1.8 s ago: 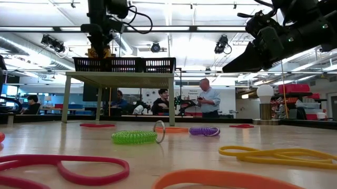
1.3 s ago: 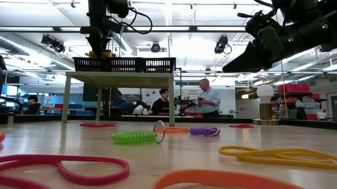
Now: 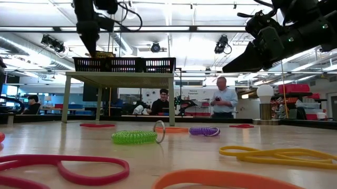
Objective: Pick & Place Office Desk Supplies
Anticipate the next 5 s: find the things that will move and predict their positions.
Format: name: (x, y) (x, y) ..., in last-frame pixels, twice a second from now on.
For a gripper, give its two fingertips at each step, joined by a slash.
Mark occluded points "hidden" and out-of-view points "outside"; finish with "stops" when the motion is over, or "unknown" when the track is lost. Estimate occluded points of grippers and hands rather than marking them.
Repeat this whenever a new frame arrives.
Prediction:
robot's left gripper: (95, 58)/(95, 58) (99, 66)/(99, 66) (98, 72)/(98, 72) (98, 71)/(98, 71) (101, 70)/(101, 70) (100, 50)/(100, 50) (129, 30)/(129, 30) (148, 54)/(148, 54) (167, 67)/(167, 67) (167, 81)/(167, 81) (167, 79)/(167, 79)
robot's right gripper: (222, 70)/(222, 70) (222, 70)/(222, 70) (222, 70)/(222, 70) (222, 70)/(222, 70) (222, 70)/(222, 70) (222, 70)/(222, 70) (222, 70)/(222, 70) (222, 68)/(222, 68) (222, 69)/(222, 69) (254, 100)/(260, 102) (243, 113)/(254, 116)

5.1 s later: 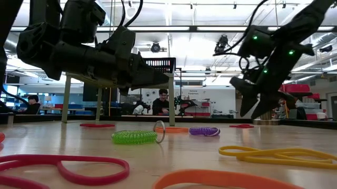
red rubber band: (242, 126) (240, 126) (239, 125) (232, 107) (198, 51) (179, 44) (166, 59) hidden hidden hidden hidden
robot's left gripper: (167, 79)/(167, 79) (167, 79)/(168, 79) (168, 79)/(168, 79) (167, 79)/(167, 79) (157, 77)/(157, 77) (157, 77)/(157, 77) (157, 78)/(157, 78) (157, 78)/(157, 78) (161, 74)/(161, 74) (181, 66)/(181, 65) (151, 127)/(152, 126)
robot's right gripper: (240, 116)/(251, 118) (233, 126)/(243, 126) (231, 122)/(232, 122) (224, 84)/(224, 84) (198, 31)/(198, 31) (174, 22)/(175, 22) (166, 47)/(166, 47) (159, 46)/(166, 48) (188, 31)/(189, 31) (219, 50)/(219, 50) (224, 56)/(224, 56)

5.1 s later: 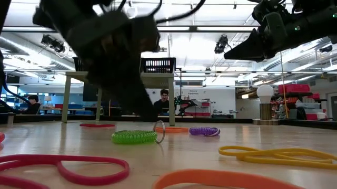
green coil keychain: (137, 136) (137, 136) (138, 136) (114, 110) (138, 44) (130, 59) hidden hidden hidden hidden hidden
robot's left gripper: (154, 120)/(155, 118) (136, 120)/(138, 118) (132, 139)/(134, 140) (119, 103)/(119, 103) (135, 40)/(136, 40) (128, 54)/(128, 54) (125, 59)/(129, 58) (131, 41)/(132, 39) (108, 63)/(108, 63) (40, 92)/(28, 87) outside

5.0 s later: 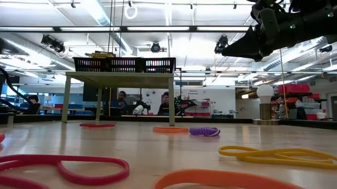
red-orange rubber band: hidden hidden hidden (3, 87) (151, 59) (183, 36) (162, 58) hidden hidden hidden hidden
robot's left gripper: outside outside outside outside (159, 50)/(159, 50) (184, 33)/(184, 33) (165, 56)/(165, 56) (153, 61)/(156, 63) (158, 44)/(159, 44) (147, 49)/(147, 48) (140, 57)/(140, 56)
robot's right gripper: (221, 52)/(221, 53) (221, 52)/(221, 53) (221, 52)/(221, 53) (221, 52)/(221, 53) (221, 52)/(221, 53) (221, 53)/(221, 53) (221, 53)/(221, 54) (221, 53)/(221, 54) (221, 54)/(222, 55) (222, 55)/(222, 56) (238, 85)/(237, 86)

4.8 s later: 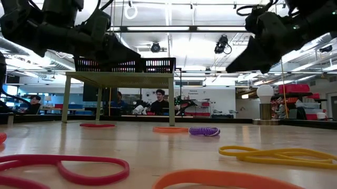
yellow rubber band: (281, 157) (281, 157) (280, 157) (279, 158) (249, 121) (199, 60) hidden hidden hidden hidden hidden
robot's right gripper: (226, 70)/(226, 70) (259, 97)/(254, 100) (301, 136)/(278, 133) (285, 170)/(268, 161) (271, 123)/(270, 123) (196, 28)/(196, 28) (171, 38)/(171, 38) (162, 62)/(164, 62) (163, 49)/(169, 49) (181, 35)/(181, 35) (203, 37)/(203, 37)

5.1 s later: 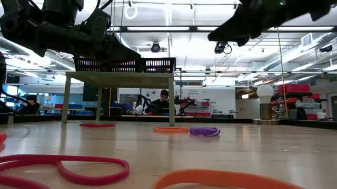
orange coil keychain: (2, 138) (2, 138) (2, 138) (2, 138) (2, 138) (2, 138) (9, 132) (37, 130) (64, 128) (92, 127) (87, 128)
robot's left gripper: (140, 56)/(140, 56) (146, 43)/(146, 42) (153, 42)/(153, 41) (108, 57)/(106, 53) (44, 91)/(35, 85) (2, 131)/outside (7, 131)/outside (103, 48)/(103, 48) (107, 55)/(106, 54) (95, 118)/(87, 119) (86, 134)/(79, 137)
robot's right gripper: (207, 38)/(207, 38) (213, 28)/(213, 29) (214, 33)/(214, 33) (213, 36)/(213, 36) stops

